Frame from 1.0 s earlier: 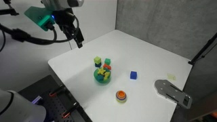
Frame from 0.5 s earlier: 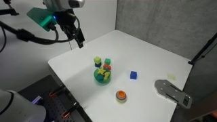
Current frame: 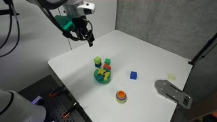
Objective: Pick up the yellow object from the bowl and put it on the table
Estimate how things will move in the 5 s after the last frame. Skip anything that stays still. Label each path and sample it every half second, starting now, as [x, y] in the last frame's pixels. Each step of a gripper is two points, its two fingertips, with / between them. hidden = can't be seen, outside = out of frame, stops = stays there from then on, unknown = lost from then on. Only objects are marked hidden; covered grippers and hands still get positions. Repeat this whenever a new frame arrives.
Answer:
yellow star toy: [101, 71] [101, 71] [101, 71] [101, 71] [101, 71] [102, 70] [107, 67] [116, 66] [121, 73] [121, 80] [121, 79]
gripper: [91, 46]/[82, 41] [100, 51]/[92, 46] [104, 62]/[97, 56] [103, 70]/[97, 64] [103, 72]/[98, 68] [102, 69]/[101, 68] [107, 64]/[106, 63] [118, 63]/[118, 62] [123, 66]/[119, 63] [118, 56]/[111, 51] [105, 44]/[97, 39]

